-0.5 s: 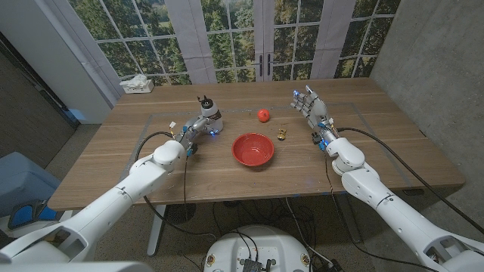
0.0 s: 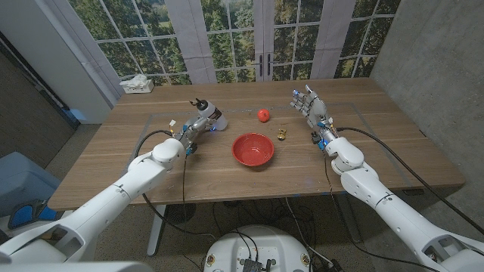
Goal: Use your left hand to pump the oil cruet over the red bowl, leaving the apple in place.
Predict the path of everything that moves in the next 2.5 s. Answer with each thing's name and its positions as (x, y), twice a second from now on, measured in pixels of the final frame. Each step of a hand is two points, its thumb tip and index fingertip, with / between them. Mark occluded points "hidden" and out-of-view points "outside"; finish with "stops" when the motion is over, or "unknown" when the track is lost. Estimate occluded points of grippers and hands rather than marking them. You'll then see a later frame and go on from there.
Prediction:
oil cruet with black pump top: (212, 116) (211, 115) (211, 117) (212, 119) (198, 129) (190, 127)
left hand: (209, 119)/(211, 112) (216, 119)/(206, 110) (216, 114)/(203, 104) (217, 110)/(200, 99) (211, 103)/(194, 93) (202, 94)/(192, 88)

